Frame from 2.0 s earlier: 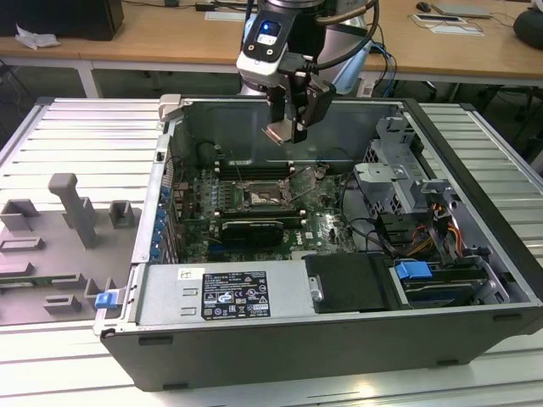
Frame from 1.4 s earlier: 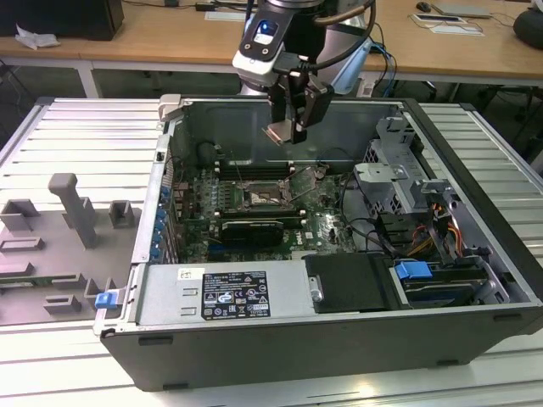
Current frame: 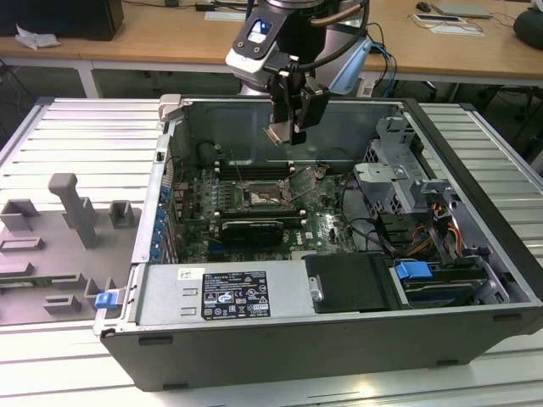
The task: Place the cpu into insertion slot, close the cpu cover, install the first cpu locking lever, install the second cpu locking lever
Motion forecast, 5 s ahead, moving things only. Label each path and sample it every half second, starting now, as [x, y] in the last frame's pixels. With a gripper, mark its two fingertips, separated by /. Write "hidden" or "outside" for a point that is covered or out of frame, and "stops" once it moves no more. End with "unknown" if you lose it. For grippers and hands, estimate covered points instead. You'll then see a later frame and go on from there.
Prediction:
silver CPU chip: [283, 132] [283, 133] [284, 134] [285, 134] [285, 135] [286, 136] [286, 139] [285, 142] [284, 146] [283, 151] [281, 157]
gripper: [296, 144]/[281, 126] [295, 145]/[283, 127] [294, 146]/[284, 128] [293, 147]/[286, 128] [293, 148]/[287, 129] [292, 149]/[288, 130] [291, 154]/[288, 135] [290, 159]/[287, 140] [290, 161]/[287, 142] [289, 164]/[286, 145] [287, 170]/[284, 151]

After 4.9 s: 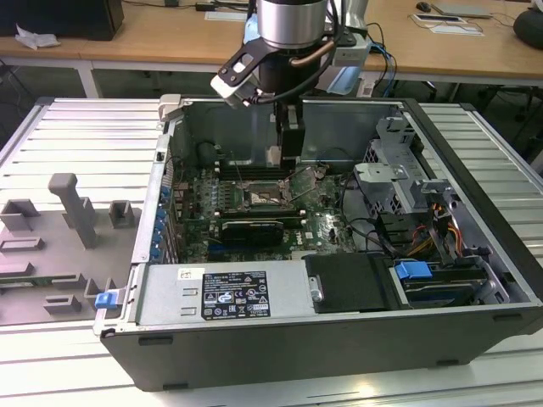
silver CPU chip: [282, 156] [280, 161] [279, 166] [277, 172] [277, 175] [277, 178] [277, 179] [276, 181] stops
gripper: [288, 168]/[285, 149] [285, 174]/[283, 155] [285, 181]/[282, 162] [284, 186]/[281, 167] [283, 189]/[281, 170] [283, 191]/[281, 172] [283, 193]/[280, 174] [282, 194]/[279, 176] [281, 195]/[278, 177] stops

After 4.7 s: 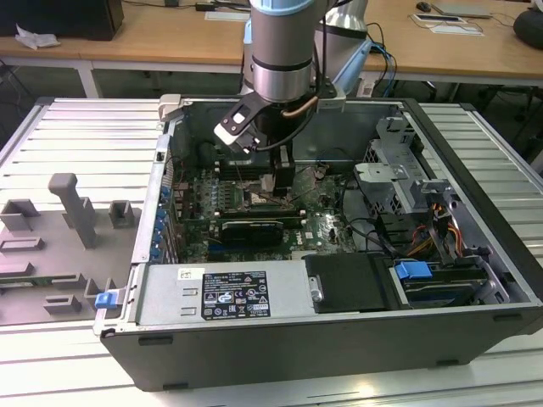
silver CPU chip: [275, 183] [272, 183] [268, 184] [266, 185] [265, 188] [264, 190] stops
gripper: [280, 195]/[277, 177] [277, 196]/[274, 178] [273, 195]/[270, 178] [269, 196]/[266, 179] [268, 199]/[266, 182] [268, 201]/[266, 184] stops

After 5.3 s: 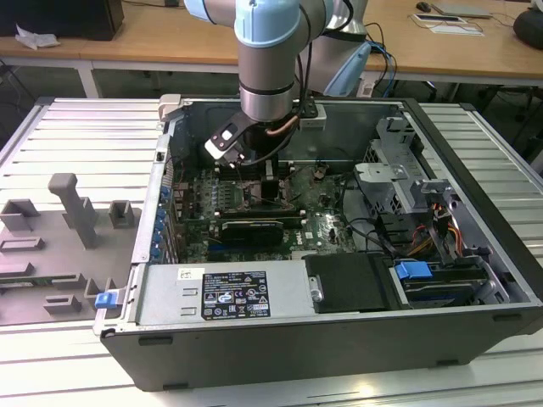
gripper: [268, 205]/[266, 188] [268, 205]/[266, 188] [268, 205]/[266, 185] [268, 197]/[267, 187] [268, 192]/[268, 191] [268, 191]/[268, 191] [268, 190]/[268, 189] [268, 185]/[268, 185] [268, 183]/[268, 183] [269, 177]/[269, 177] [273, 177]/[273, 177]

